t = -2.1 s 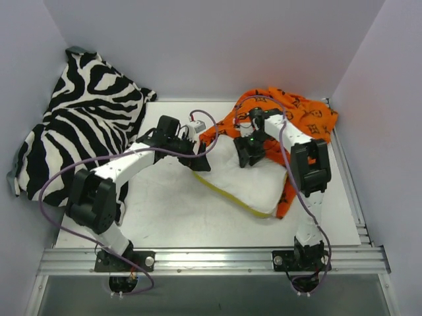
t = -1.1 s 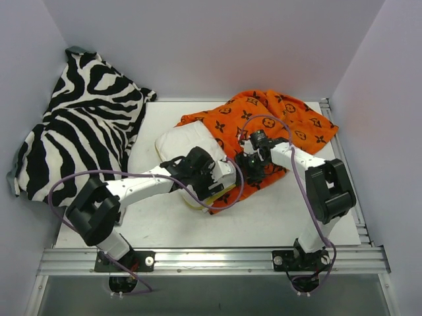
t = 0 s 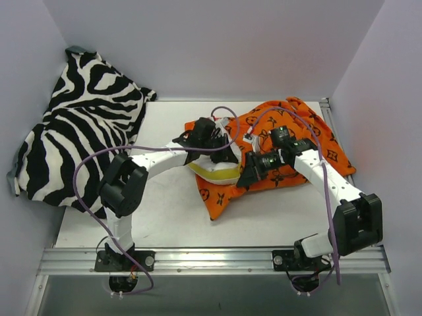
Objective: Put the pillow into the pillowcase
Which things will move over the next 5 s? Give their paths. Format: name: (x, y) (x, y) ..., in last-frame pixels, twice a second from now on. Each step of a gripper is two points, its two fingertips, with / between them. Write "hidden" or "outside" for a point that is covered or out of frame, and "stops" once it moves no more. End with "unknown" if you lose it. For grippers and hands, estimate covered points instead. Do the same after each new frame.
white pillow with yellow edge: (219, 153) (217, 158) (218, 158) (228, 155) (239, 161) (238, 174) (249, 173) (249, 173) (248, 169) (245, 170) (224, 175)
orange patterned pillowcase: (274, 150) (272, 149) (277, 144) (280, 147) (284, 151) (272, 146) (258, 140) (258, 140) (253, 139) (246, 139) (240, 141)
robot's left gripper: (237, 161)/(238, 161) (184, 141)/(200, 142) (155, 153)/(173, 153) (171, 173)/(186, 167) (207, 158)/(212, 154) (181, 163)/(181, 163) (164, 169)/(177, 167) (191, 141)/(203, 145) (186, 174)/(186, 174) (167, 164)/(167, 164) (160, 148)/(170, 146)
robot's right gripper: (236, 187)/(236, 187) (228, 153)/(243, 145) (190, 175)/(205, 160) (215, 159)/(216, 158) (233, 161)/(233, 160) (236, 182)/(236, 182) (244, 184)/(257, 173) (212, 180)/(222, 161) (221, 156)/(221, 155) (205, 172)/(217, 160) (254, 176)/(263, 174)

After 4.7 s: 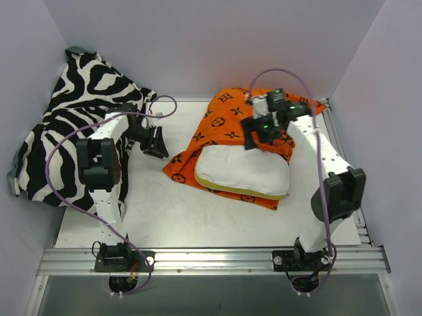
white pillow with yellow edge: (242, 171) (209, 179) (193, 180) (194, 179) (196, 178) (198, 178) (202, 175) (209, 169) (210, 164) (208, 168) (206, 184)
orange patterned pillowcase: (241, 139) (238, 142) (236, 149) (238, 147) (247, 162) (254, 174) (253, 165) (251, 152) (253, 149) (262, 166) (264, 186)
robot's left gripper: (164, 157)/(169, 155) (160, 150)/(171, 149) (170, 172)/(183, 172) (168, 174)/(178, 171) (184, 163)/(184, 163) (173, 168)/(185, 163) (186, 189)/(187, 189) (197, 174)/(197, 174) (197, 172)/(197, 172) (204, 153)/(204, 153) (181, 188)/(193, 188)
robot's right gripper: (243, 150)/(257, 144) (222, 187)/(231, 187) (225, 156)/(235, 154) (219, 171)/(219, 171) (186, 182)/(186, 182) (233, 185)/(242, 181) (237, 181)/(247, 177) (241, 194)/(249, 190) (233, 190)/(234, 190) (213, 195)/(213, 195) (234, 167)/(242, 163)

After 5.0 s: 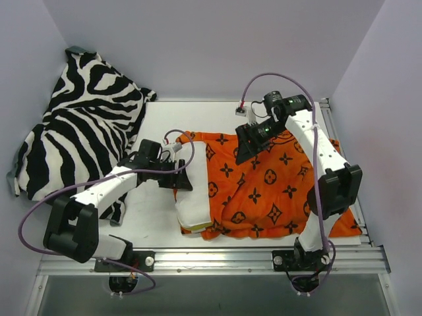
white pillow with yellow edge: (206, 185) (206, 185) (208, 183) (209, 181) (211, 181) (217, 178) (223, 176) (226, 176) (234, 172) (235, 171) (246, 165)
orange patterned pillowcase: (264, 186) (265, 186) (262, 182) (260, 179) (261, 180) (267, 179) (270, 177) (271, 176) (271, 171) (273, 169) (281, 162)
robot's left gripper: (180, 187)/(193, 188) (169, 173)/(184, 170) (192, 167)/(194, 167) (190, 168)/(190, 168) (188, 168)/(192, 165) (200, 161)/(200, 161) (184, 167)/(191, 161) (208, 195)/(209, 195) (198, 172)/(208, 172) (212, 185)/(208, 208) (233, 185)/(233, 186)
robot's right gripper: (235, 164)/(243, 159) (210, 159)/(223, 155) (197, 144)/(197, 144) (182, 150)/(188, 154) (218, 146)/(227, 143) (188, 147)/(188, 147) (243, 161)/(251, 161) (237, 207)/(237, 207) (237, 171)/(245, 169) (282, 217)/(297, 204) (271, 170)/(271, 170)

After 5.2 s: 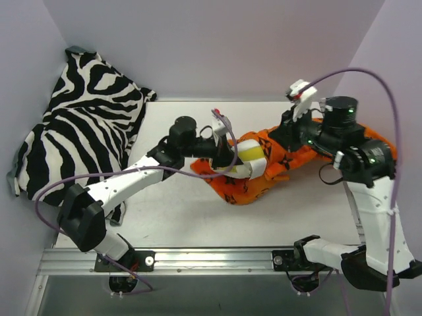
white pillow with yellow edge: (255, 160) (230, 145) (232, 149) (229, 159) (232, 159) (221, 153) (225, 160) (231, 158) (235, 157) stops
orange patterned pillowcase: (287, 157) (262, 133) (255, 131) (249, 141) (250, 140) (240, 136) (241, 148) (247, 144) (251, 142) (260, 153) (269, 164)
robot's left gripper: (243, 160)/(243, 160) (204, 140)/(204, 140) (201, 145)/(201, 145) (180, 170)/(189, 165) (201, 179)/(205, 175) (211, 149)/(211, 149) (196, 170)/(200, 162) (211, 177)/(214, 172) (216, 165)/(218, 160) (215, 163)/(217, 160) (217, 159)/(217, 158)
robot's right gripper: (268, 134)/(268, 134) (236, 130)/(250, 123) (210, 150)/(225, 141) (220, 152)/(237, 146) (214, 163)/(214, 163) (163, 132)/(163, 132) (234, 142)/(243, 144) (235, 201)/(235, 201) (235, 190)/(246, 177) (237, 191)/(237, 190) (219, 181)/(225, 174)

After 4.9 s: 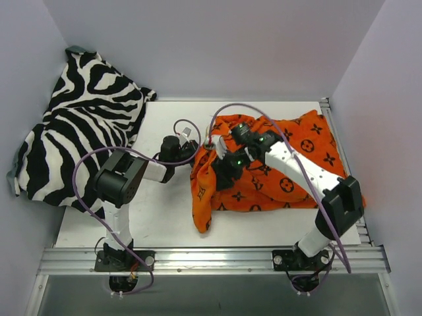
white pillow with yellow edge: (236, 163) (228, 140) (228, 139) (191, 105) (318, 121) (320, 145) (285, 160) (292, 158) (305, 160) (244, 154) (242, 153)
orange patterned pillowcase: (270, 166) (258, 154) (258, 153) (211, 132) (293, 148) (293, 168) (267, 175) (271, 172) (272, 169) (212, 137) (215, 139)
robot's left gripper: (218, 159)/(218, 158) (212, 124)/(212, 124) (218, 131)/(219, 131) (157, 100)/(162, 95) (155, 91)/(165, 91) (182, 121)/(193, 123) (170, 129)/(183, 131) (210, 155)/(221, 159) (232, 159)/(232, 159) (161, 83)/(177, 89) (180, 140)/(194, 145)
robot's right gripper: (217, 190)/(220, 184) (234, 141)/(249, 141) (216, 129)/(216, 129) (184, 75)/(184, 75) (354, 112)/(354, 112) (319, 169)/(319, 169) (262, 168)/(263, 168) (297, 184)/(298, 184) (298, 194)/(298, 194) (262, 181)/(265, 169) (267, 144)/(278, 142)

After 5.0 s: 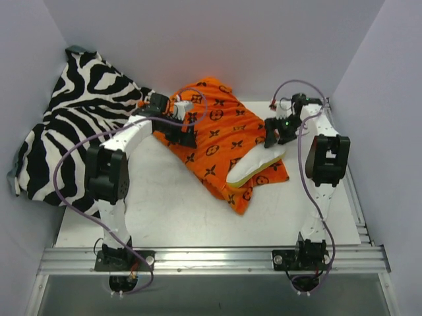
white pillow with yellow edge: (242, 153) (218, 167) (218, 157) (219, 148) (223, 144) (231, 146) (235, 141) stops
orange patterned pillowcase: (215, 140) (201, 146) (202, 144) (203, 142) (208, 143) (216, 145) stops
robot's left gripper: (184, 141)/(198, 147) (237, 163)/(240, 184) (243, 172)/(243, 172) (239, 151)/(239, 151) (234, 161)/(234, 161) (250, 168)/(250, 168) (257, 143)/(257, 143) (256, 140)/(256, 140) (257, 150)/(257, 150) (260, 148)/(260, 148) (259, 146)/(259, 146)
robot's right gripper: (266, 147)/(277, 146) (260, 158)/(266, 162) (273, 176)/(282, 184) (257, 182)/(265, 187) (310, 168)/(310, 168) (305, 169)/(313, 173) (264, 164)/(265, 165) (248, 160)/(251, 164) (287, 176)/(288, 177) (253, 158)/(253, 159) (248, 153)/(248, 153)

